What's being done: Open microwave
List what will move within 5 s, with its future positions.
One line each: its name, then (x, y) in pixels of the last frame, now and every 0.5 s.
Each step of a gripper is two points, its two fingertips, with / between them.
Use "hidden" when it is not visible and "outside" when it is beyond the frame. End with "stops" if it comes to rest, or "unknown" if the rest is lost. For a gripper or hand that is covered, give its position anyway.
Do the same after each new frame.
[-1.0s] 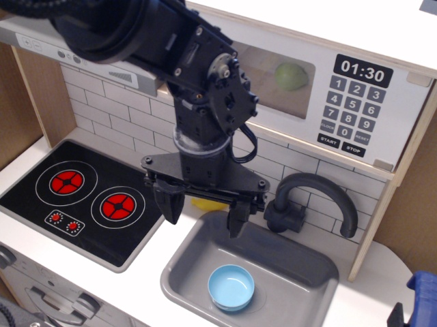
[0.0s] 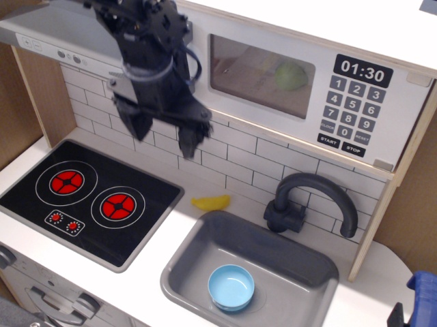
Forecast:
white microwave door: (294, 89) (294, 89) (294, 89) (288, 96) (283, 103) (278, 111) (277, 112) (277, 112) (277, 112) (277, 146) (307, 194)
black robot gripper: (139, 140)/(188, 158) (154, 97)/(198, 112) (158, 75)/(202, 89) (150, 91)/(193, 106) (141, 108)/(183, 123) (132, 124)/(173, 140) (56, 112)/(106, 124) (15, 98)/(62, 108) (92, 100)/(145, 112) (144, 147)/(199, 162) (201, 199)/(263, 214)

